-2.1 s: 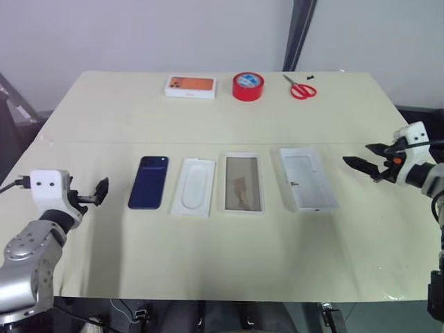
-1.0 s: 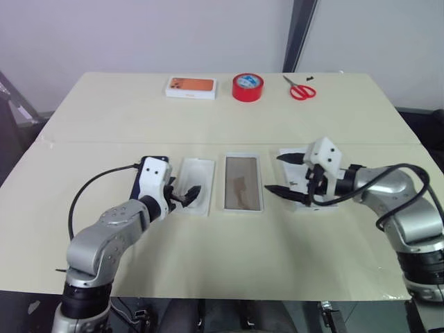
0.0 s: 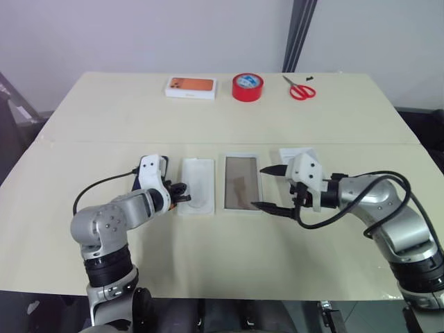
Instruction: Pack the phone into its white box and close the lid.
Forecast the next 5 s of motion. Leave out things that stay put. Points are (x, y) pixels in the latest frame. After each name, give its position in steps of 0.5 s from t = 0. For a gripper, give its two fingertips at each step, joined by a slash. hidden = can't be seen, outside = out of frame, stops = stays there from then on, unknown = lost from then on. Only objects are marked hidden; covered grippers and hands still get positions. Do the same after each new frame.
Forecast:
white moulded insert tray: (196, 186) (190, 161) (227, 168) (233, 180) (233, 180) (236, 181) (244, 181) (244, 181) (244, 181) (244, 181) (236, 186)
left gripper: (186, 186)/(183, 189) (178, 161)/(181, 170) (218, 166)/(217, 175) (227, 168)/(215, 174) (197, 158)/(180, 159) (183, 191)/(164, 176) (187, 195)/(169, 179) (188, 197)/(170, 182) (189, 199)/(171, 183) (192, 210)/(175, 192) (192, 217)/(175, 196)
right gripper: (250, 203)/(259, 171) (253, 199)/(262, 167) (260, 186)/(271, 157) (254, 182)/(264, 158) (237, 173)/(239, 169) (234, 181)/(236, 177) (242, 179)/(243, 176) (236, 180)/(237, 177) (235, 182)/(237, 179) (241, 210)/(242, 196) (238, 223)/(238, 211)

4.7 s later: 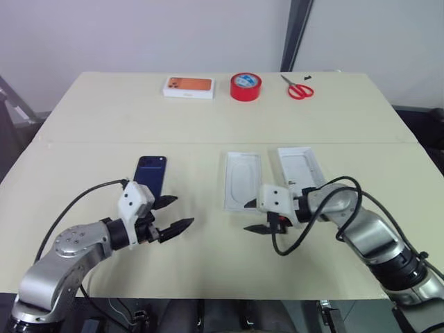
dark blue phone: (148, 182) (148, 182) (148, 182) (148, 182) (156, 183) (166, 184) (176, 185) (172, 185) (172, 185) (165, 187) (165, 185)
white moulded insert tray: (244, 181) (231, 189) (223, 189) stops
white box base with brown interior: (243, 182) (231, 190) (223, 190) stops
left gripper: (194, 219)/(178, 198) (190, 216)/(173, 196) (178, 204)/(159, 187) (137, 176)/(119, 180) (142, 173)/(124, 181) (158, 177)/(141, 184) (175, 180)/(158, 187) (167, 185)/(147, 191) (161, 186)/(141, 192) (164, 187)/(145, 195) (173, 182)/(157, 192)
right gripper: (243, 228)/(244, 206) (234, 220)/(234, 215) (216, 222)/(219, 194) (184, 187)/(186, 179) (181, 181)/(182, 178) (185, 184)/(186, 180) (189, 186)/(190, 182) (186, 187)/(187, 184) (186, 189)/(187, 185) (180, 191)/(181, 188) (179, 192)/(180, 188)

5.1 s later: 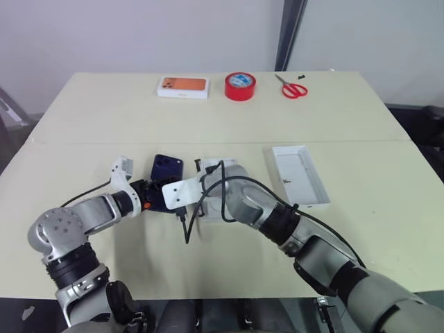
dark blue phone: (165, 184) (164, 185) (165, 183) (193, 178) (216, 180) (227, 188) (229, 189) (234, 189) (239, 189) (268, 198) (271, 199)
white moulded insert tray: (223, 189) (223, 189) (223, 189) (223, 189) (224, 189) (227, 190) (229, 190) (234, 190) (239, 190) (268, 199) (271, 200)
white box base with brown interior: (223, 190) (223, 190) (223, 190) (223, 190) (224, 190) (227, 191) (229, 191) (234, 191) (239, 191) (268, 199) (271, 200)
white box lid with blue phone picture: (300, 176) (300, 176) (300, 176) (303, 177) (305, 178) (307, 179) (308, 179) (310, 180) (312, 181) (315, 182) (317, 181)
left gripper: (176, 180)/(160, 191) (162, 179)/(155, 189) (159, 184)/(157, 191) (188, 180)/(185, 186) (214, 180)/(208, 187) (230, 181)/(210, 190) (216, 185)/(198, 191) (218, 186)/(207, 190) (221, 186)/(217, 189) (247, 196)/(245, 198) (248, 196)/(246, 198)
right gripper: (180, 191)/(180, 188) (180, 191)/(180, 188) (180, 191)/(181, 187) (212, 183)/(213, 180) (237, 176)/(239, 174) (235, 174)/(237, 172) (237, 175)/(238, 173) (247, 181)/(248, 179) (256, 187)/(257, 184) (285, 196)/(286, 193) (290, 197)/(293, 191)

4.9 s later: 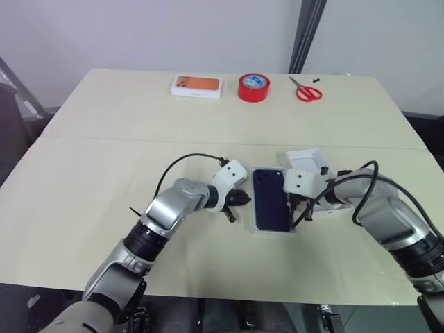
white box lid with blue phone picture: (317, 181) (317, 181) (316, 180) (255, 163) (225, 165) (246, 187) (258, 191) (266, 192) (270, 194) (271, 196) (273, 197)
left gripper: (251, 198)/(249, 200) (233, 185)/(235, 189) (239, 198)/(240, 204) (205, 174)/(207, 178) (200, 168)/(202, 171) (237, 182)/(239, 188) (232, 170)/(235, 174) (240, 189)/(241, 192) (246, 197)/(247, 200) stops
right gripper: (288, 198)/(289, 195) (299, 189)/(312, 177) (296, 197)/(305, 191) (247, 178)/(253, 175) (223, 168)/(229, 167) (251, 172)/(259, 170) (281, 174)/(284, 171) (286, 182)/(287, 179) (290, 191)/(290, 187) (292, 196)/(293, 192) (294, 198)/(295, 194)

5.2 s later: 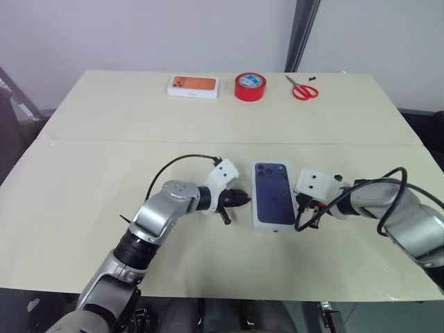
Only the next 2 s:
left gripper: (250, 197)/(251, 200) (249, 198)/(251, 201) (248, 198)/(250, 201) (266, 177)/(266, 180) (246, 166)/(246, 169)
right gripper: (296, 198)/(296, 195) (299, 194)/(300, 191) (296, 195)/(297, 192) (287, 224)/(289, 221) (289, 187)/(291, 185)

